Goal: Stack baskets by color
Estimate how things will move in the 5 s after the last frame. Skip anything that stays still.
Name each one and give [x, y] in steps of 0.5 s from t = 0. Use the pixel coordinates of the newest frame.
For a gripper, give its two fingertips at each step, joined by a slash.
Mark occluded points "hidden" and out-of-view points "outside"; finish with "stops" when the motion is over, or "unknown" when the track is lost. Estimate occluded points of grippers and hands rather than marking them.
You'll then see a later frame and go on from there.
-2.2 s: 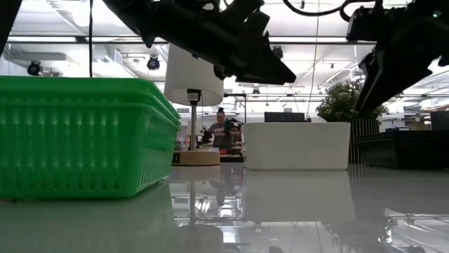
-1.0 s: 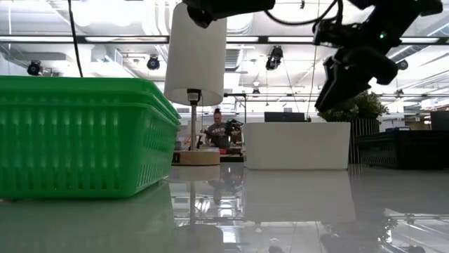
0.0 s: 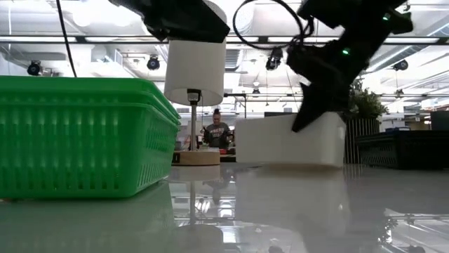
white plastic basket: [290, 140] [281, 145] [279, 145] [279, 145] [279, 145] [280, 144] [281, 144] [275, 145] [272, 145] [272, 145] [249, 113]
robot's left gripper: [223, 38]/[227, 32] [224, 35]/[229, 28] [229, 26]/[236, 13] [290, 32]/[305, 20] [323, 107]/[339, 104] [321, 122]/[326, 122] [325, 114]/[326, 114] [310, 118]/[326, 116] [309, 93]/[325, 90] [300, 117]/[315, 118] [302, 131]/[306, 132]
robot's right gripper: [294, 131]/[294, 131] [253, 118]/[258, 118] [286, 76]/[286, 77] [332, 12]/[321, 22] outside outside outside outside stops

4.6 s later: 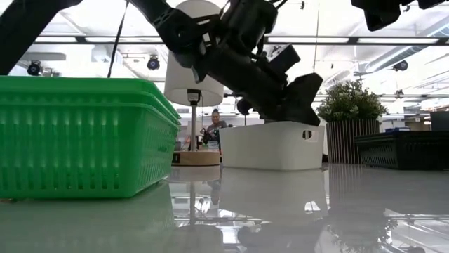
white plastic basket: [272, 145] [244, 105] [215, 65] [176, 47] [120, 63] [96, 78] [93, 94] [92, 103] [93, 107] [93, 111] [93, 112]
robot's left gripper: [301, 118]/[315, 119] [305, 131]/[305, 131] [298, 69]/[298, 69] [146, 28]/[146, 28] [103, 49]/[103, 49] [104, 46]/[104, 46] [104, 71]/[104, 71] [103, 77]/[105, 76] [106, 68]/[109, 66] [117, 35]/[121, 30] [112, 64]/[117, 63]

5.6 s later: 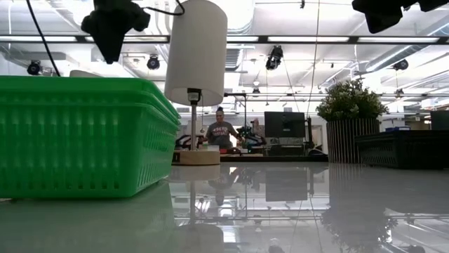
white plastic basket: [93, 112] [93, 112] [93, 112] [100, 101] [94, 96] [80, 113] hidden hidden hidden hidden hidden
robot's left gripper: [111, 64]/[115, 63] [100, 82]/[103, 82] [96, 85]/[97, 85] [92, 70]/[92, 70] [81, 63]/[81, 63] [63, 77]/[63, 77] [60, 83]/[60, 83] [63, 89]/[63, 89] [71, 86]/[64, 89] [84, 77]/[77, 80] [77, 83]/[70, 85]

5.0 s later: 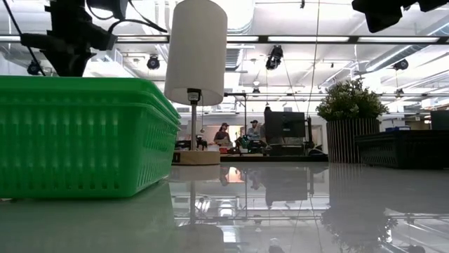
robot's left gripper: [77, 83]/[70, 85] [78, 94]/[70, 97] [78, 102]/[72, 104] [77, 96]/[77, 96] [83, 86]/[83, 86] [87, 85]/[87, 85] [89, 70]/[89, 70] [90, 80]/[90, 80] [92, 86]/[92, 86] [91, 87]/[91, 87] [85, 85]/[85, 85]

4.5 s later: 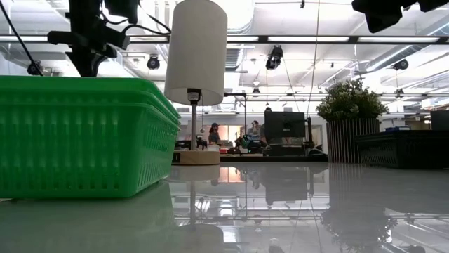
robot's left gripper: [91, 87]/[91, 87] [85, 85]/[85, 85] [89, 86]/[87, 86] [91, 86]/[87, 86] [88, 88]/[88, 88] [95, 95]/[95, 95] [96, 96]/[94, 96] [99, 76]/[96, 76] [140, 48]/[141, 45] [158, 48]/[157, 43] [145, 45]/[141, 36]
robot's right gripper: outside/[355, 5] outside/[355, 5] outside/[355, 5] outside/[355, 5] outside/[355, 5] outside/[355, 5] outside/[355, 5] outside [376, 15]/[356, 30] [339, 56]/[334, 67] [348, 45]/[345, 57]

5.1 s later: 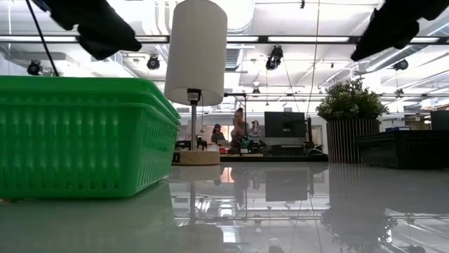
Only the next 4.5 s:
robot's left gripper: [140, 47]/[135, 38] [149, 4]/outside [132, 54]/[130, 53] [104, 61]/[103, 61] [106, 74]/[106, 74] [107, 81]/[106, 81] [107, 86]/[106, 86] stops
robot's right gripper: [356, 50]/[352, 60] [319, 42]/[312, 47] [324, 50]/[318, 56] [354, 61]/[347, 64] [356, 74]/[350, 76] stops

